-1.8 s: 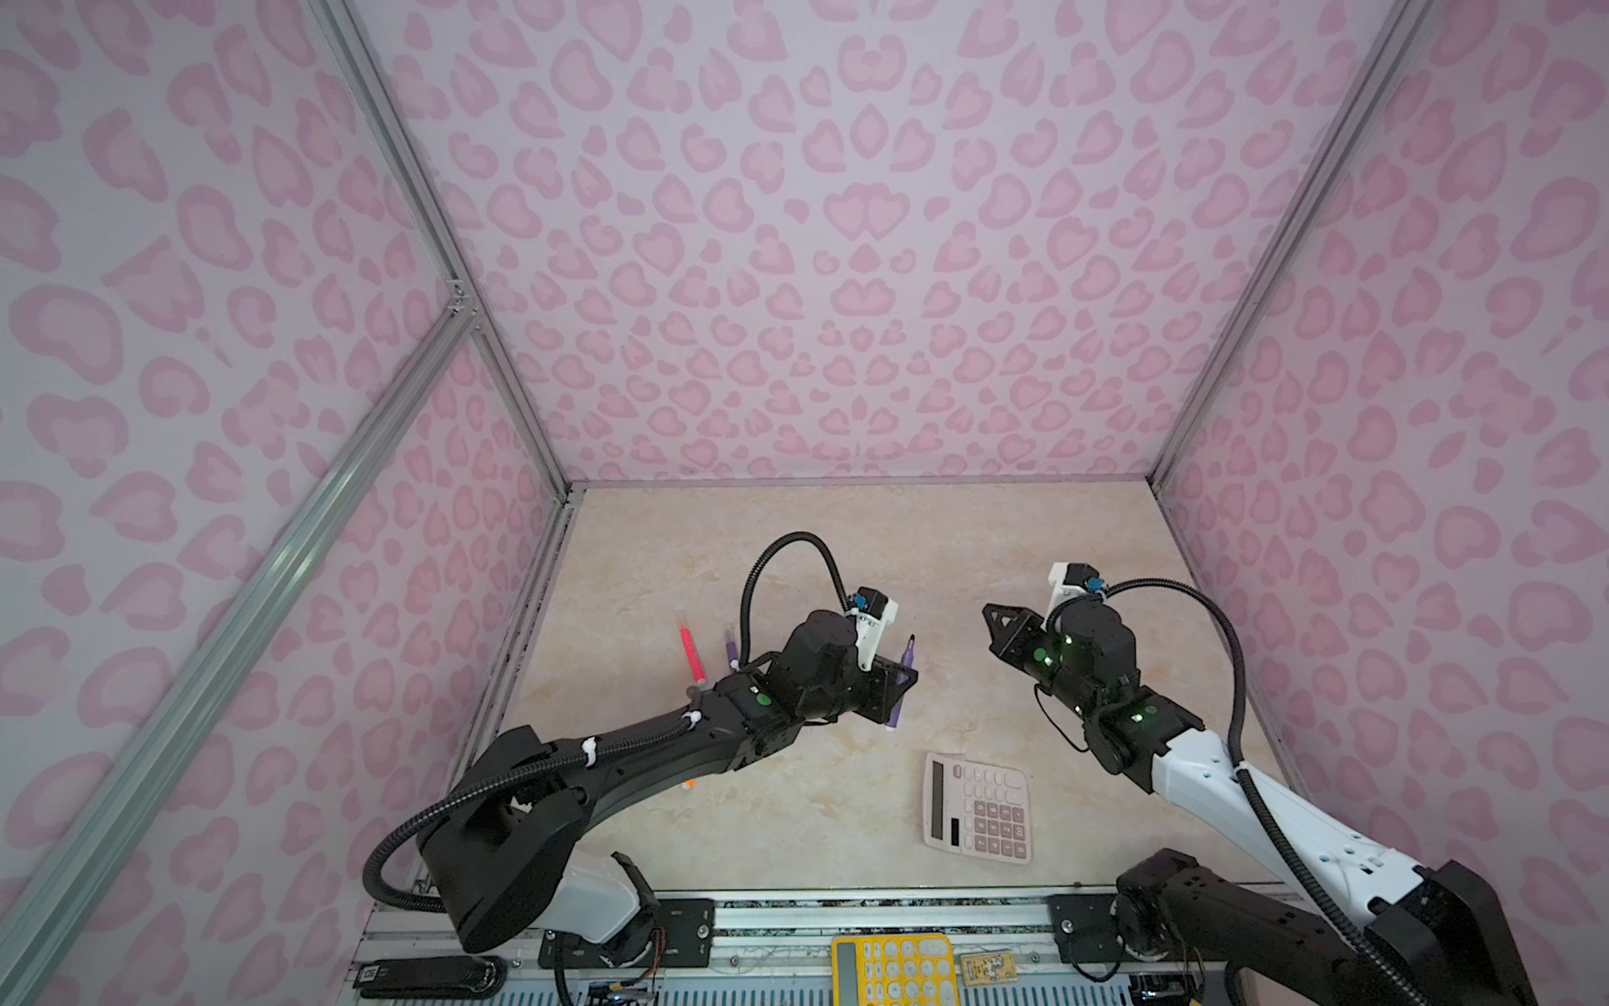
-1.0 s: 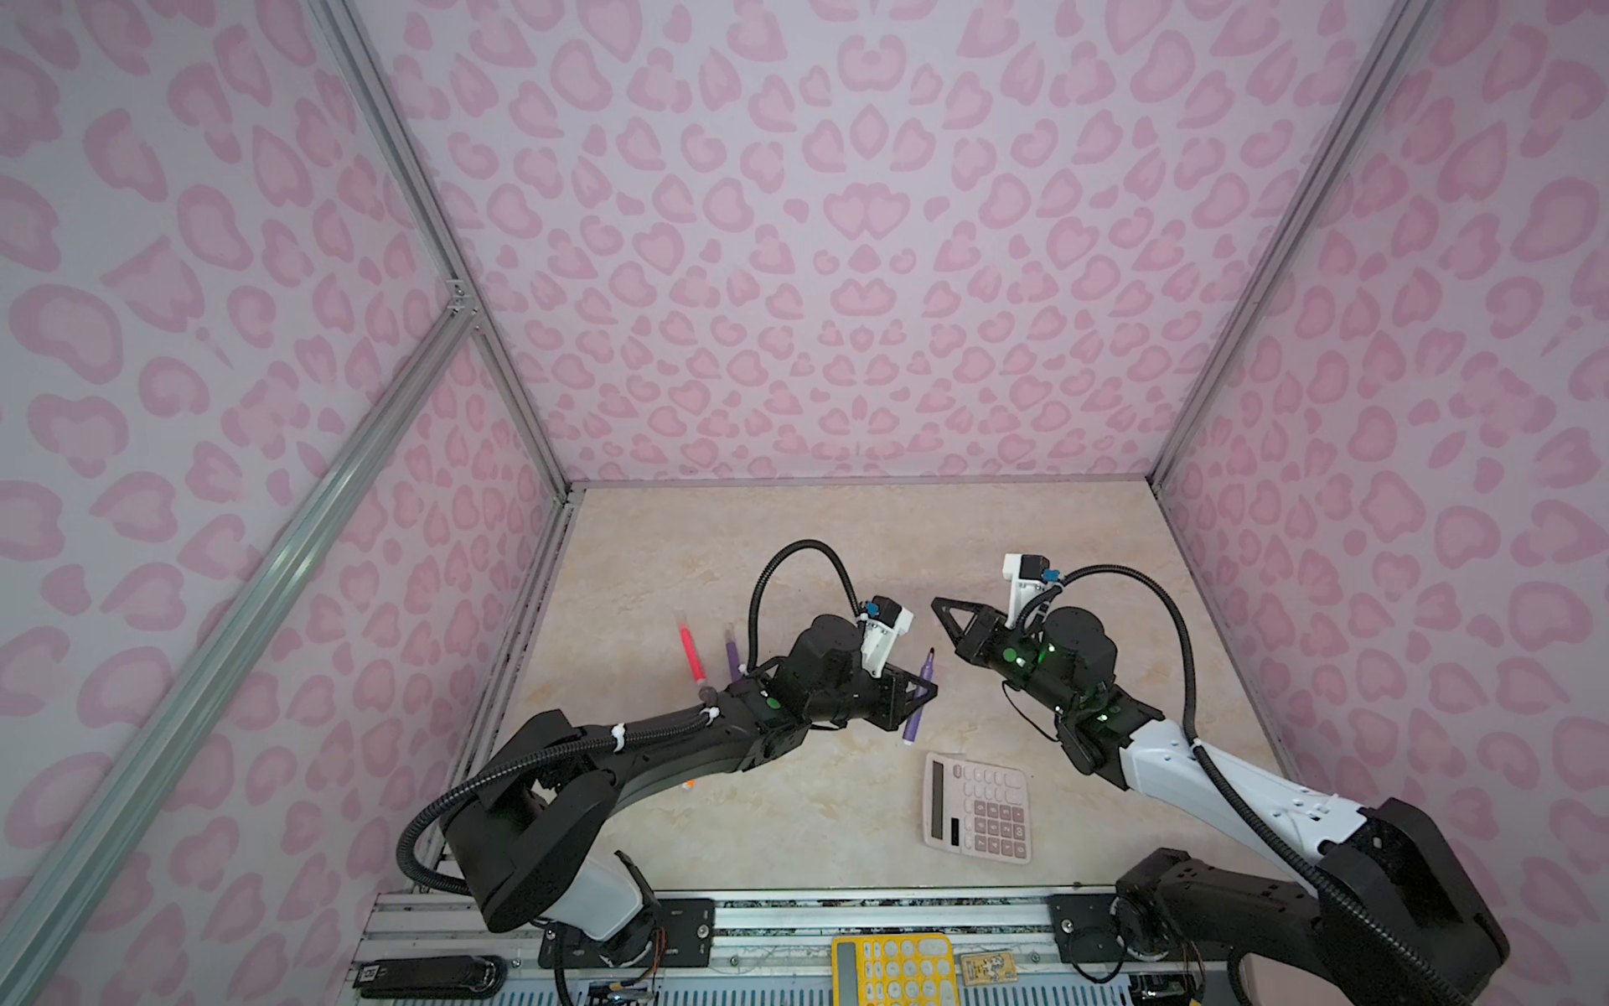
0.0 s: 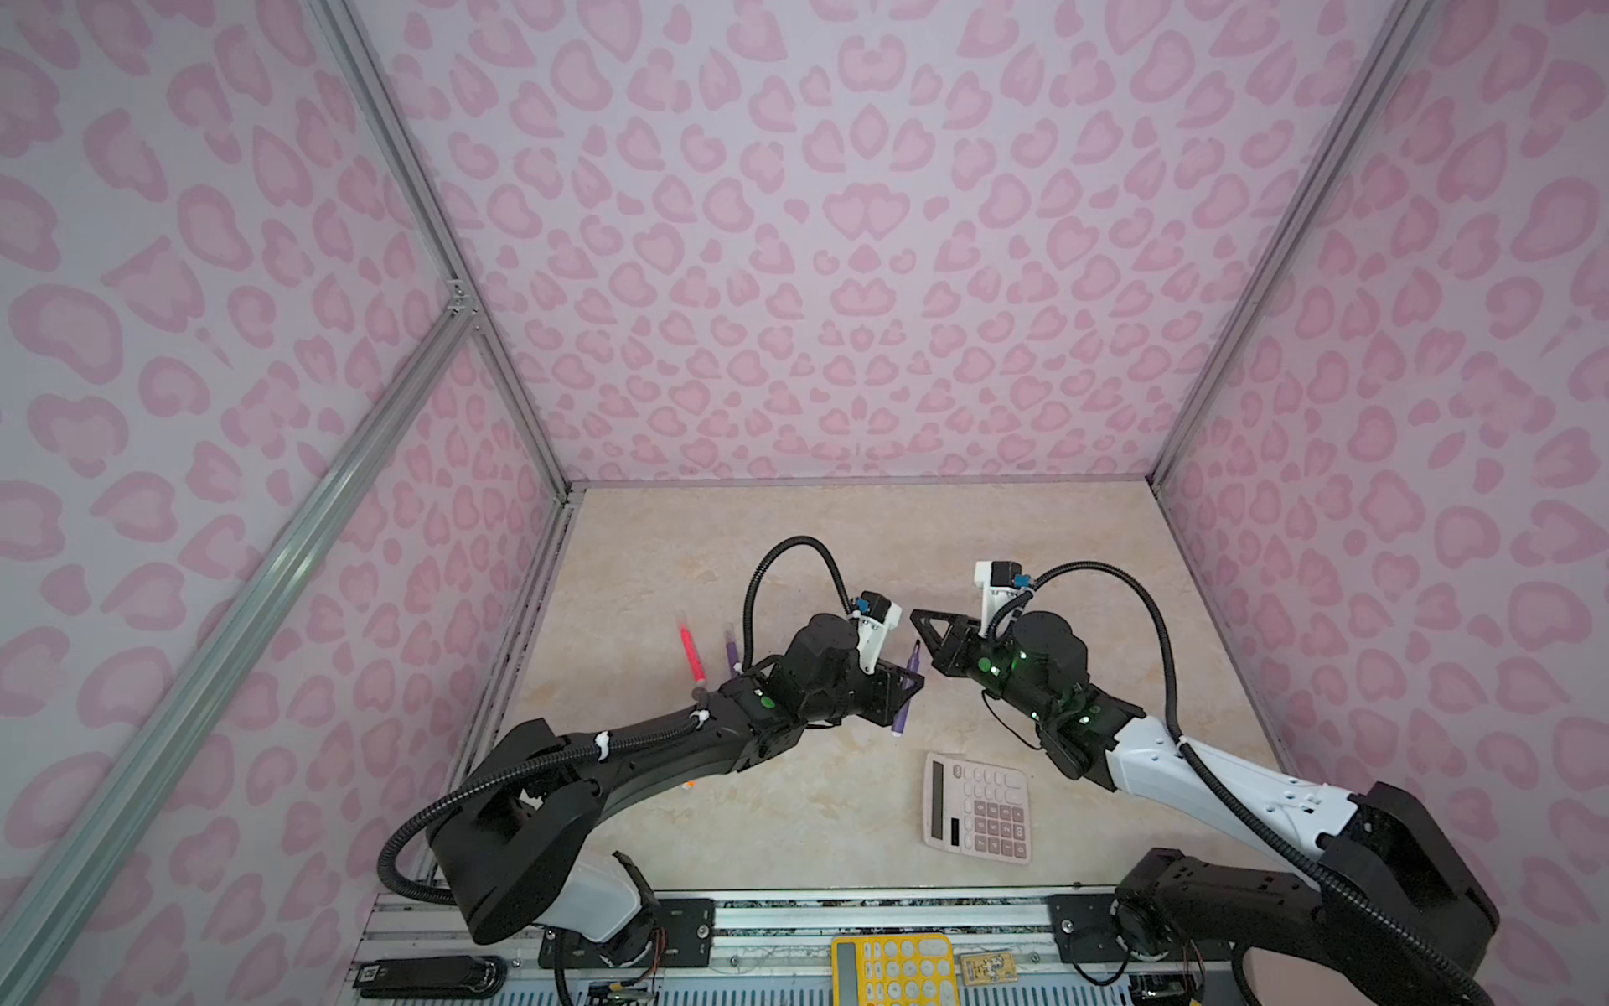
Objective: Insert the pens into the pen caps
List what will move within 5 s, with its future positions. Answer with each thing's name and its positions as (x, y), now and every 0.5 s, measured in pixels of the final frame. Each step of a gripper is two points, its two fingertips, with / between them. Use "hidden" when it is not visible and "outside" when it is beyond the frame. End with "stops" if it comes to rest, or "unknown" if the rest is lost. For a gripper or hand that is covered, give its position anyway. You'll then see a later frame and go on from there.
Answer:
purple pen: (908, 687) (902, 685) (893, 686) (885, 688) (882, 689) (894, 691) (898, 690) (902, 689) (900, 689) (876, 698) (860, 706)
robot's left gripper: (916, 680)/(923, 683) (910, 676)/(917, 679) (900, 672)/(908, 675) (892, 674)/(898, 676) (893, 674)/(899, 676) (913, 674)/(919, 677) (912, 673)/(919, 676) (913, 675)/(920, 679) (911, 676)/(918, 679) (883, 679)/(890, 682) (866, 684)/(873, 687)
robot's right gripper: (914, 614)/(918, 615) (909, 619)/(913, 620) (901, 631)/(905, 631) (890, 633)/(893, 633) (889, 629)/(892, 629) (885, 622)/(906, 620) (894, 615)/(916, 614) (897, 613)/(909, 613) (898, 612)/(900, 612) (875, 623)/(879, 622) (858, 631)/(861, 630)

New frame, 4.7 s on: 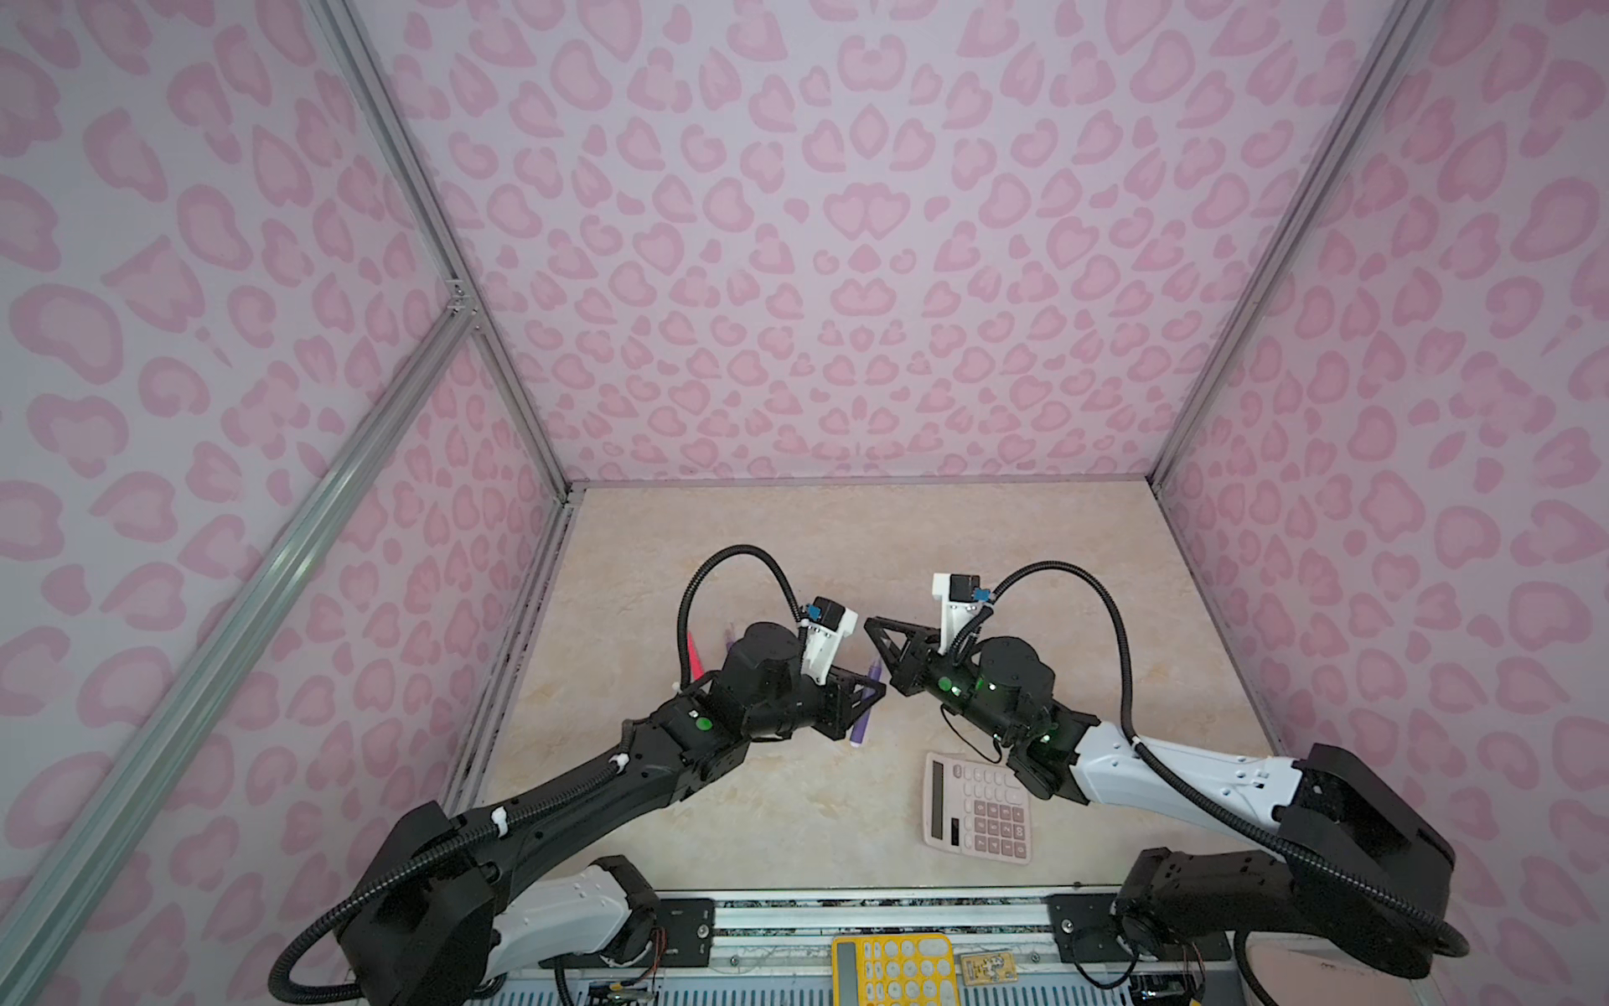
purple pen: (867, 702) (854, 710) (841, 718) (836, 727) (833, 746) (809, 717) (778, 669) (766, 667) (757, 673) stops
robot's left gripper: (874, 681)/(880, 684) (861, 688)/(867, 691) (850, 694)/(856, 697) (845, 701)/(851, 704) (849, 709)/(853, 712) (831, 660)/(837, 663) (768, 630)/(776, 628) (763, 643)/(771, 642) (745, 658)/(754, 656) (749, 657)/(759, 655) (755, 649)/(783, 646)
robot's right gripper: (867, 627)/(870, 626) (854, 636)/(857, 636) (845, 645)/(848, 645) (833, 651)/(836, 650) (843, 666)/(845, 665) (834, 671)/(851, 664) (872, 560)/(919, 553) (984, 550)/(1036, 554) (1000, 555)/(1054, 554) stops

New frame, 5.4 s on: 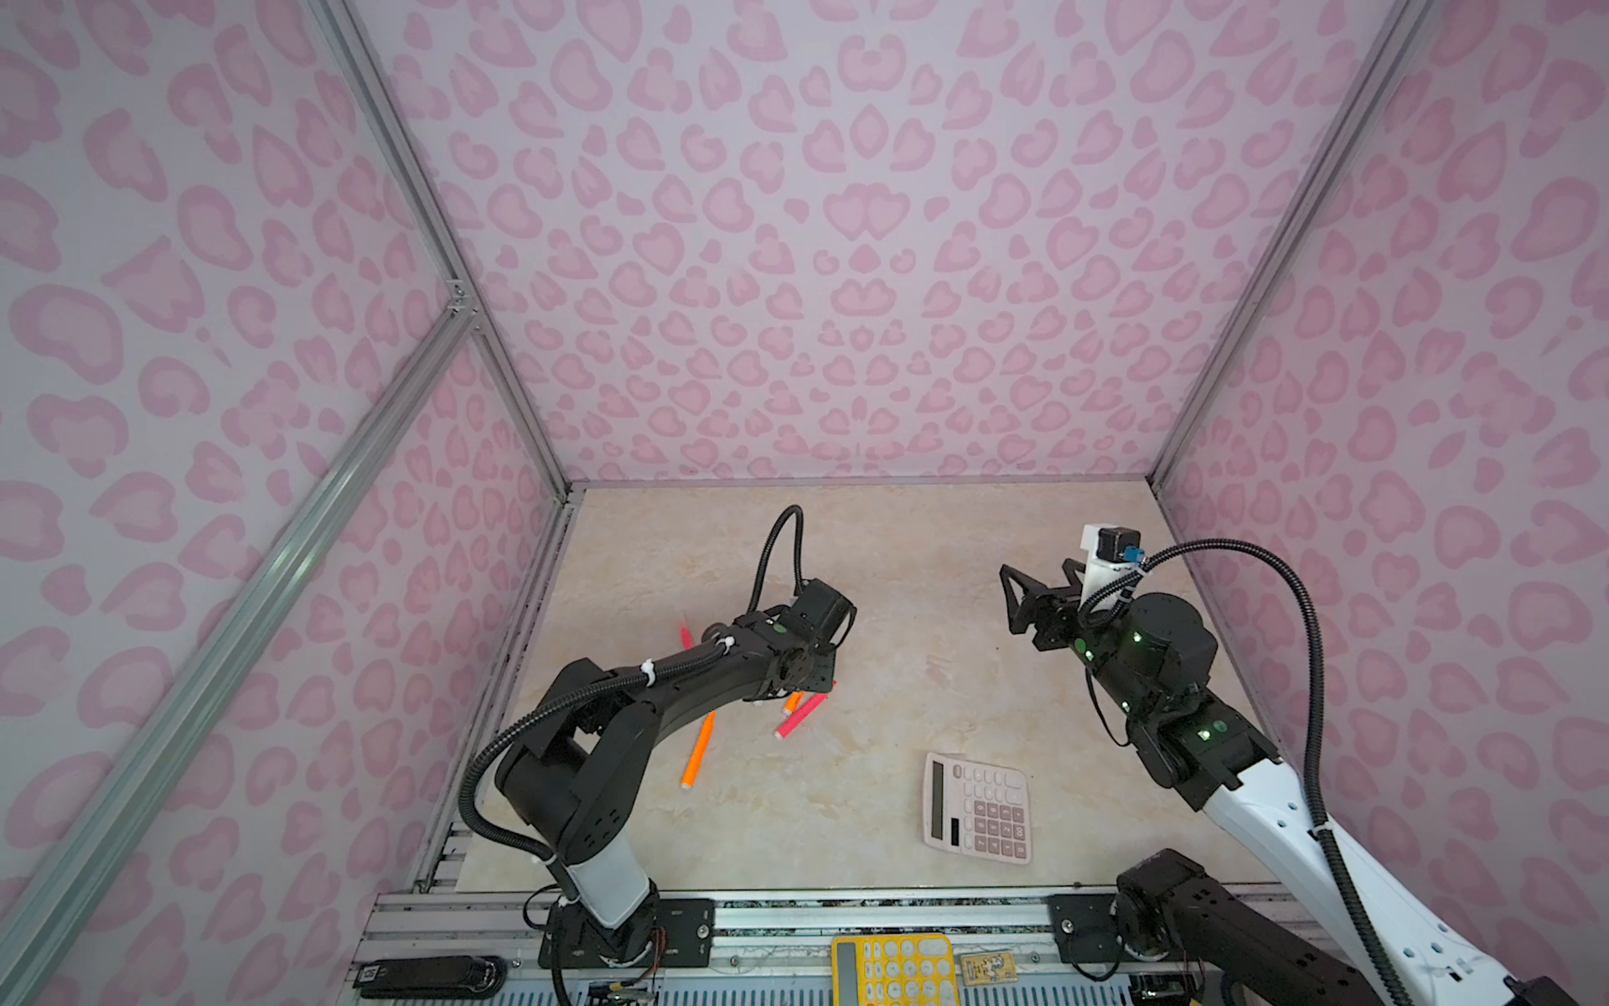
orange pen: (804, 679) (804, 679) (808, 678) (812, 680) (812, 678) (815, 665) (830, 656) stops
pink pen: (807, 709) (807, 709) (817, 716) (853, 738) (898, 761) (923, 775) stops
robot's left gripper: (790, 665)/(819, 669) (797, 674)/(824, 679) (799, 682)/(818, 685) (813, 678)/(818, 678) (809, 678)/(816, 679) (810, 660)/(817, 661) (827, 652)/(833, 654) stops
robot's right gripper: (1004, 568)/(1061, 563) (1012, 572)/(1071, 566) (1013, 573)/(1074, 569) (1014, 573)/(1075, 568) (978, 569)/(1031, 566) (934, 573)/(979, 572) (823, 611)/(859, 599) (816, 615)/(843, 608) (821, 613)/(830, 612) stops

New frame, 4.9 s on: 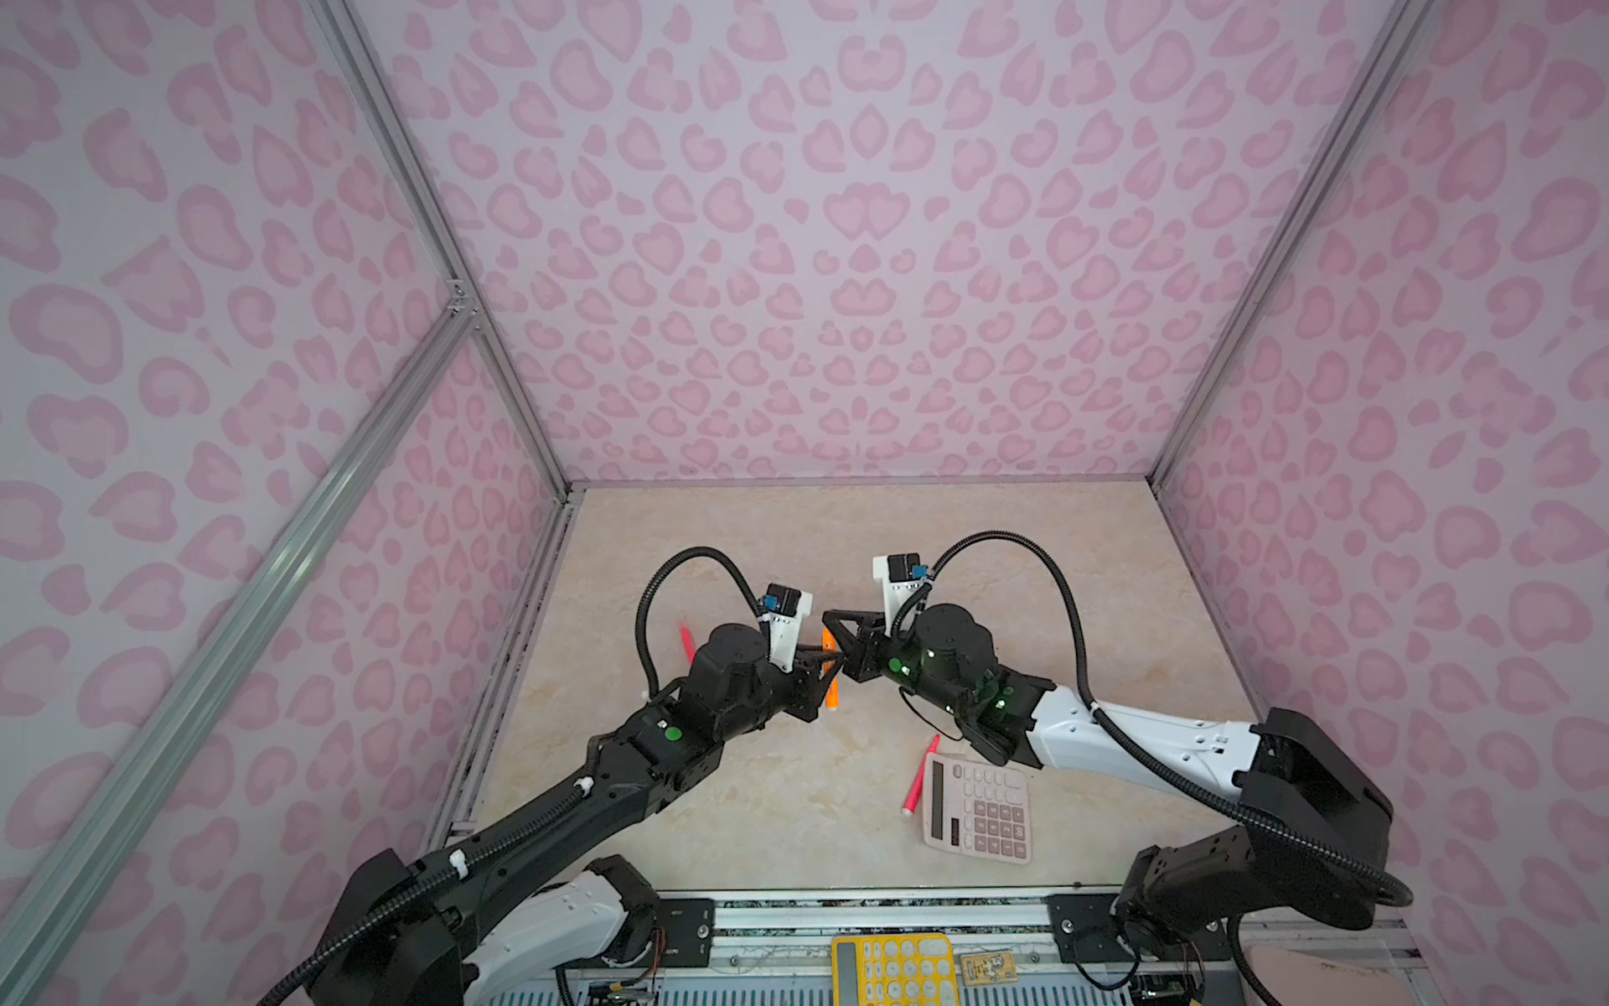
orange pen: (832, 666) (830, 656) (814, 646) (800, 641) stops
robot's left gripper: (830, 652)/(844, 658) (837, 654)/(841, 656) (817, 643)/(825, 645) (803, 647)/(812, 648) stops
robot's right gripper: (825, 616)/(826, 615) (830, 616)/(831, 616) (844, 602)/(874, 598) (913, 614)/(942, 617) (919, 670)/(944, 671) (913, 670)/(939, 670) (888, 675)/(902, 673) (864, 689)/(882, 683) (882, 705)/(902, 698) (885, 689)/(903, 685) (881, 682)/(898, 679)

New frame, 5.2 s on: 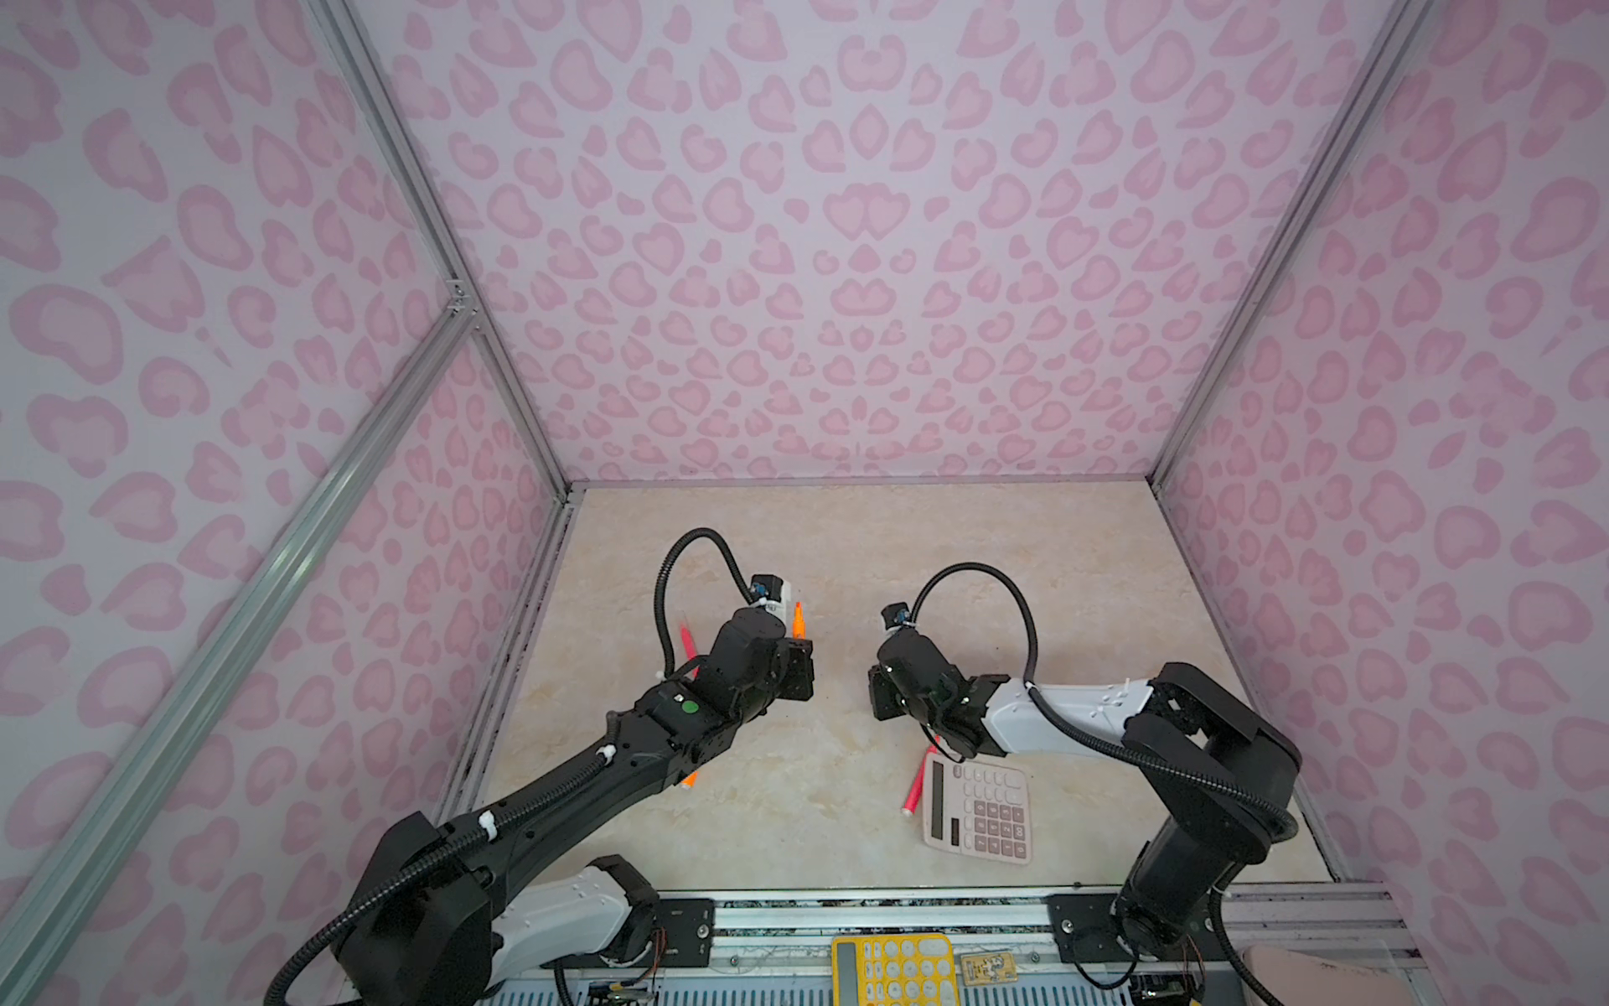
orange pen: (800, 641) (800, 641) (798, 640) (792, 642) (813, 655) (865, 674) (873, 678) (871, 675) stops
robot's left gripper: (802, 645)/(811, 645) (803, 645)/(812, 646) (803, 645)/(812, 645) (792, 645)/(800, 646) (815, 649)/(823, 651) (877, 675)/(884, 678) (885, 677)/(891, 681) (881, 670)/(887, 673) stops
robot's right gripper: (869, 675)/(887, 671) (859, 684)/(876, 679) (862, 685)/(873, 681) (868, 648)/(870, 648) (891, 570)/(894, 570) (923, 579)/(925, 579) (882, 594)/(884, 594) stops

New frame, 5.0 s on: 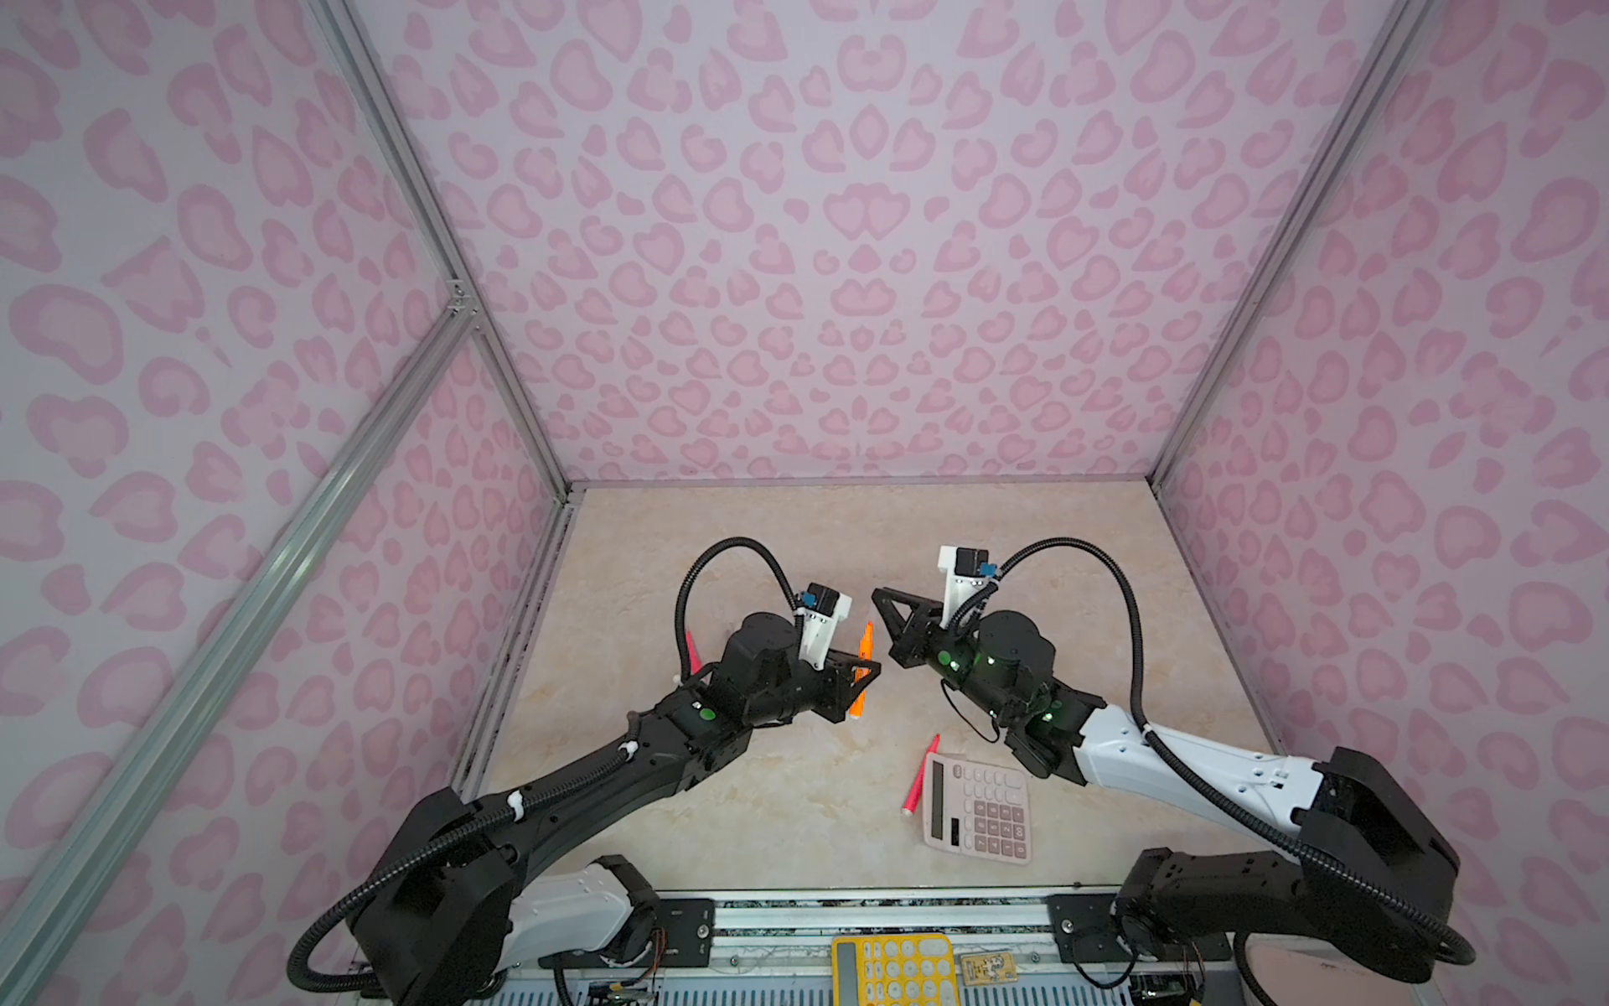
orange pen: (862, 669) (854, 666) (840, 666) (825, 662) (811, 651) (814, 651) (806, 648) (780, 642) (753, 638) stops
robot's left gripper: (872, 666)/(879, 669) (865, 661)/(872, 664) (849, 659)/(856, 663) (833, 657)/(840, 661) (814, 649)/(822, 651) (823, 649)/(831, 652) (815, 646)/(823, 648) (791, 639)/(800, 640) (749, 637)/(759, 636) stops
robot's right gripper: (876, 593)/(878, 593) (862, 600)/(864, 600) (848, 601)/(849, 601) (836, 601)/(837, 601) (836, 604)/(837, 604) (852, 606)/(852, 606) (865, 599)/(865, 599) (868, 584)/(887, 583) (841, 686)/(873, 674) (808, 749)/(845, 733) (813, 743)/(845, 732)

